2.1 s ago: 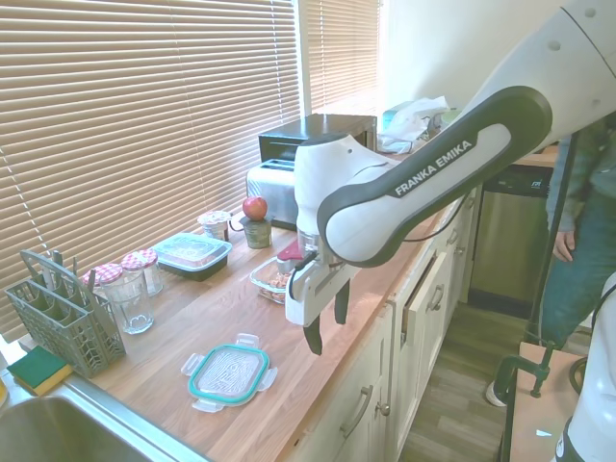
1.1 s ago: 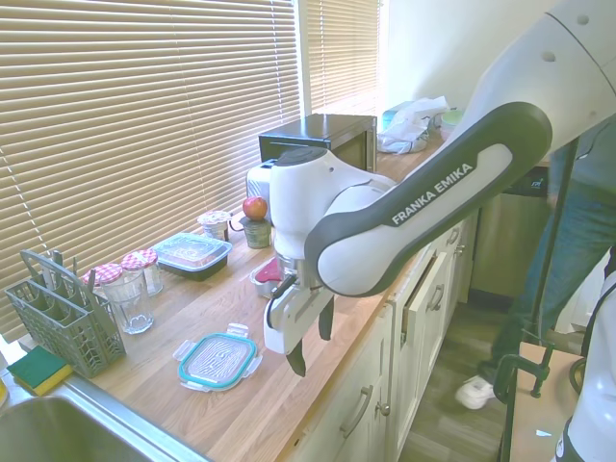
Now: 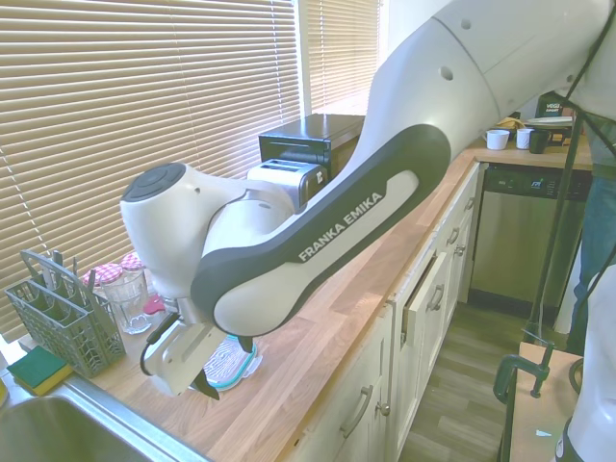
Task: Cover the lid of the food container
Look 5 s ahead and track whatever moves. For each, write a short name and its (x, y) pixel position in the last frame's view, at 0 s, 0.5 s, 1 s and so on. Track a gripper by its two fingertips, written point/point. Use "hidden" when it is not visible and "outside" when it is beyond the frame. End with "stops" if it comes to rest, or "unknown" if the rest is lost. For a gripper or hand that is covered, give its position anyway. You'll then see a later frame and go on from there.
clear lid with teal rim: (218, 361) (218, 361) (218, 361) (218, 361) (218, 361) (218, 361) (218, 360) (222, 356) (227, 352) (231, 351) (235, 347)
robot gripper: (218, 399)/(249, 352) (193, 399)/(224, 352) (187, 399)/(219, 353) (190, 399)/(221, 353) (196, 397)/(225, 353) (199, 395)/(227, 352) (201, 394)/(228, 350) (206, 387)/(230, 348) (213, 376)/(228, 351) (219, 366)/(225, 358) (220, 358)/(225, 351)

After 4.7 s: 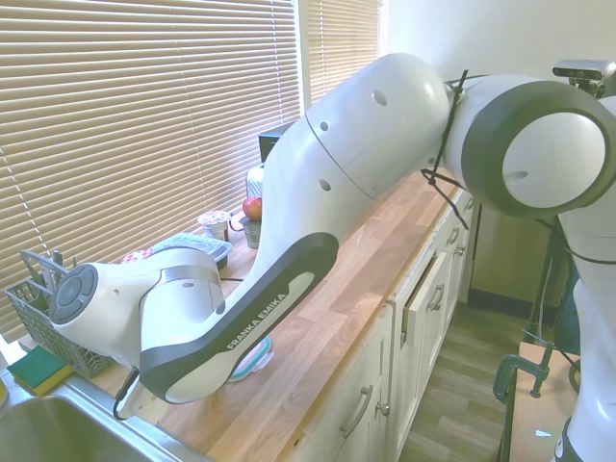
clear lid with teal rim: (232, 351) (237, 344) (233, 332) (228, 321) (236, 299) (246, 275) (245, 267) (248, 263) (256, 264) (263, 265) (269, 262)
robot gripper: (220, 365)/(225, 358) (220, 351)/(224, 345) (218, 328)/(224, 322) (220, 305)/(226, 299) (230, 278)/(236, 272) (240, 252)/(246, 247) (239, 243)/(244, 239) (241, 239)/(247, 234) (249, 240)/(255, 236) (261, 240)/(267, 236) (276, 234)/(281, 231)

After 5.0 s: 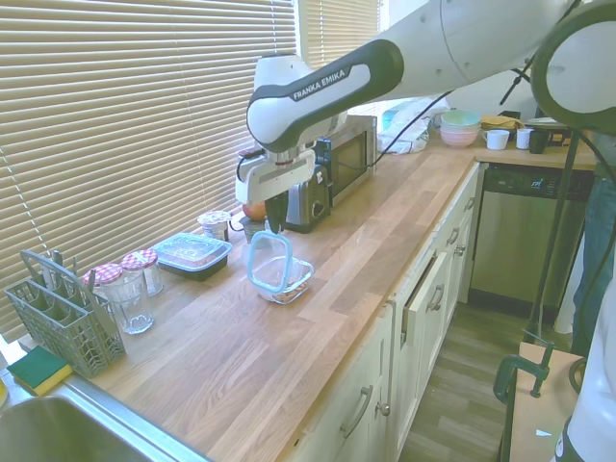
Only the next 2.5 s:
robot gripper: (276, 234)/(281, 231) (289, 233)/(294, 229) (295, 241)/(300, 238) (298, 252)/(304, 249) (298, 259)/(305, 256) (297, 261)/(304, 257)

